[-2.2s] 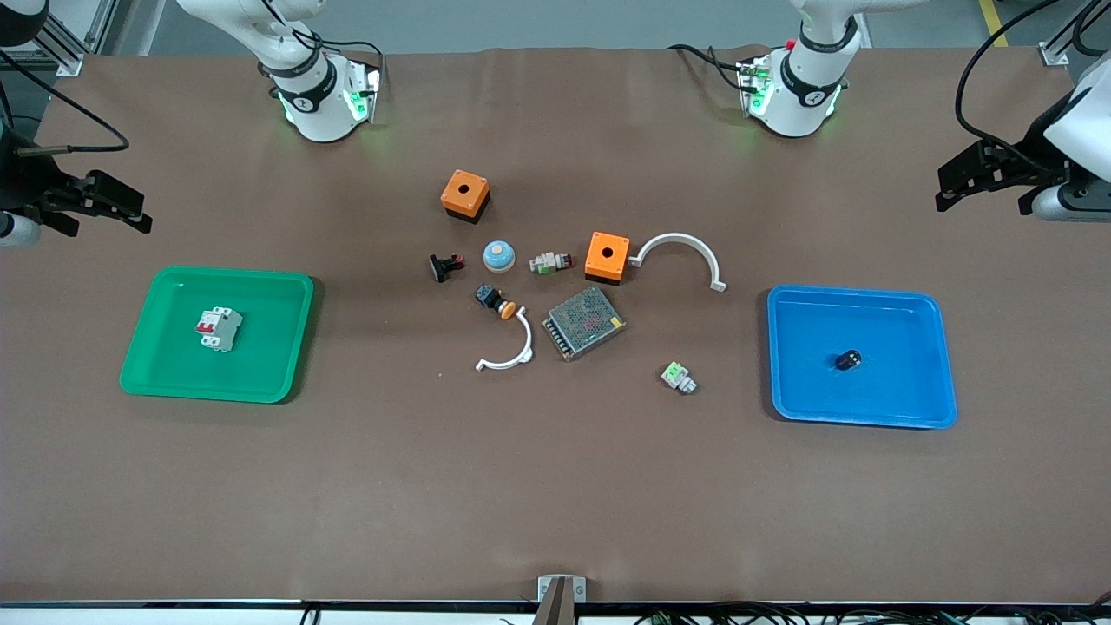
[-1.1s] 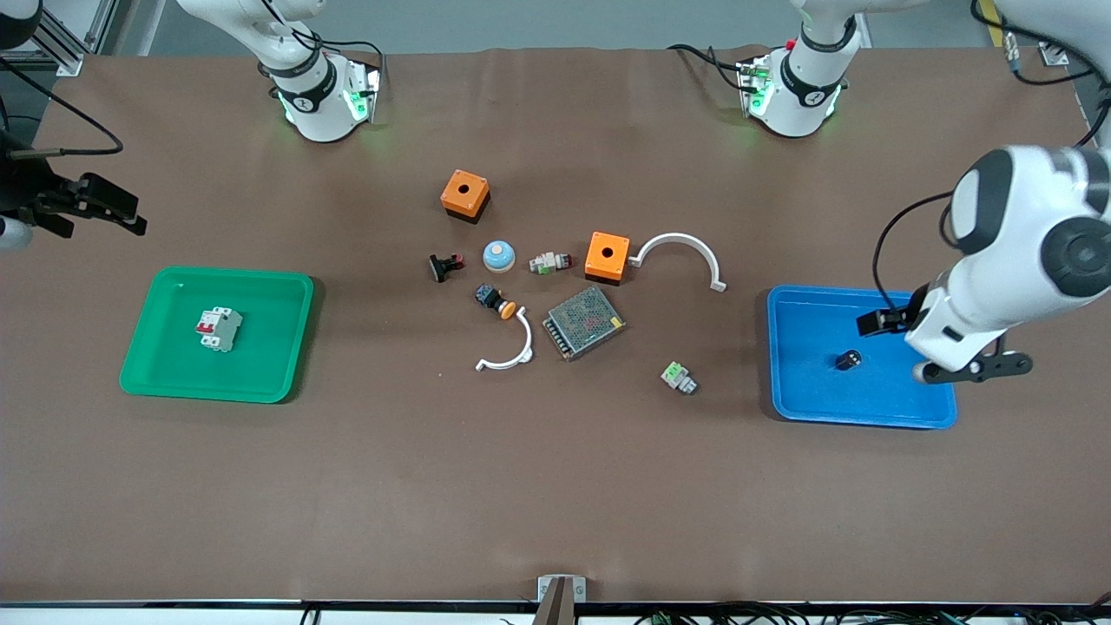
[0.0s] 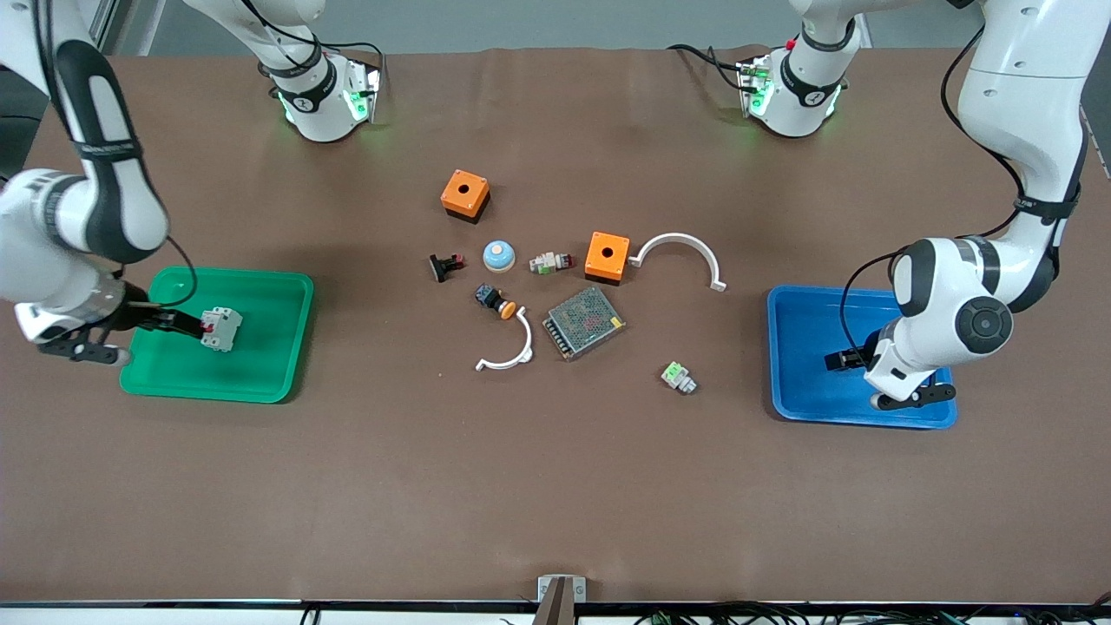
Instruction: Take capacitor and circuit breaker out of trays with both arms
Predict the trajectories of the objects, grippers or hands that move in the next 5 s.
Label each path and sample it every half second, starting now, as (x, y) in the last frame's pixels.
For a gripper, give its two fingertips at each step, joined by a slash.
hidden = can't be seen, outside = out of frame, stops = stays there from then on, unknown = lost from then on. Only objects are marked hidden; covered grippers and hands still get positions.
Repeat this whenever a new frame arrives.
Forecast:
white and red circuit breaker: (219, 328) (223, 329) (228, 329) (256, 331) (347, 336) (431, 341) (442, 344) stops
small black capacitor: (847, 359) (837, 356) (827, 353) (800, 347) (729, 331) (664, 317) hidden hidden (667, 307) stops
robot's left gripper: (833, 365)/(875, 357) (836, 365)/(862, 360) (841, 371)/(858, 368) (800, 348)/(817, 345) (721, 325)/(737, 319) (669, 320)/(684, 313) (657, 314)/(675, 306) (663, 344)/(704, 324) (764, 380)/(817, 364) (897, 332)/(968, 329) (929, 248)/(1005, 246)
robot's right gripper: (152, 326)/(197, 333) (190, 325)/(232, 331) (211, 331)/(230, 333) (227, 333)/(246, 333) (355, 333)/(376, 334) (424, 337)/(442, 340) (436, 342)/(454, 345) (419, 349)/(455, 356) (302, 372)/(355, 375) (170, 354)/(229, 353) (95, 342)/(157, 345)

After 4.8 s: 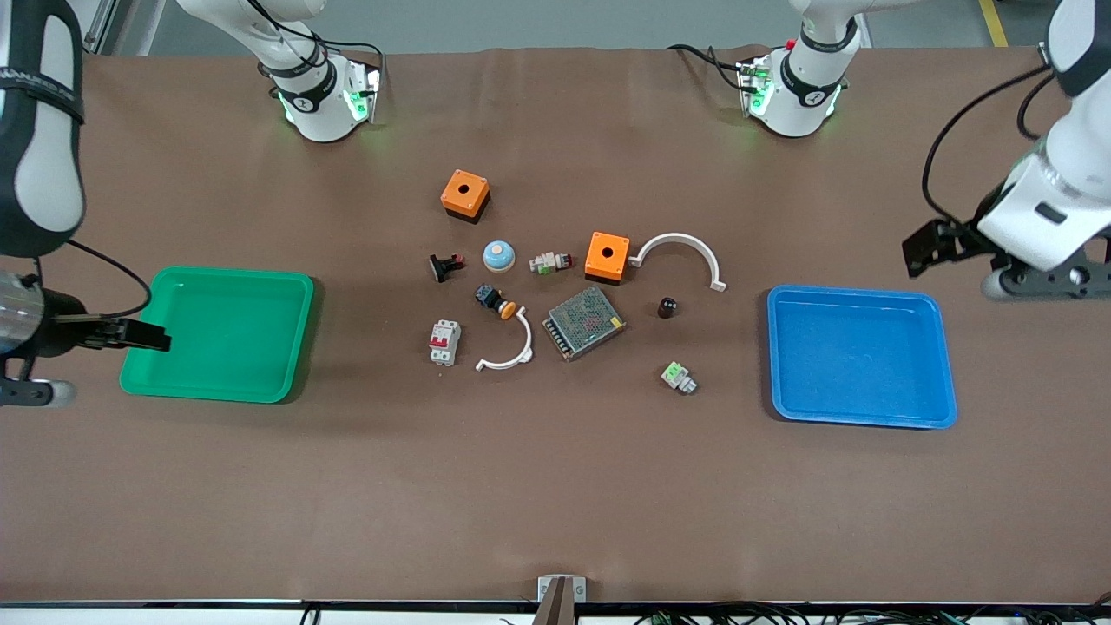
robot's left gripper: (914, 274)/(991, 272) (956, 225)/(1032, 224) (932, 208)/(1007, 207) (923, 198)/(998, 196) (932, 195)/(1009, 196) (933, 195)/(1010, 196) (926, 196)/(1002, 198) (928, 197)/(1004, 199) (940, 196)/(1017, 198) stops
robot's right gripper: (105, 342)/(167, 344) (104, 333)/(166, 334) (91, 304)/(155, 305) (91, 257)/(155, 258) (73, 218)/(139, 219) (73, 215)/(139, 215) (63, 220)/(132, 219) (62, 230)/(131, 228) (68, 233)/(137, 230) stops

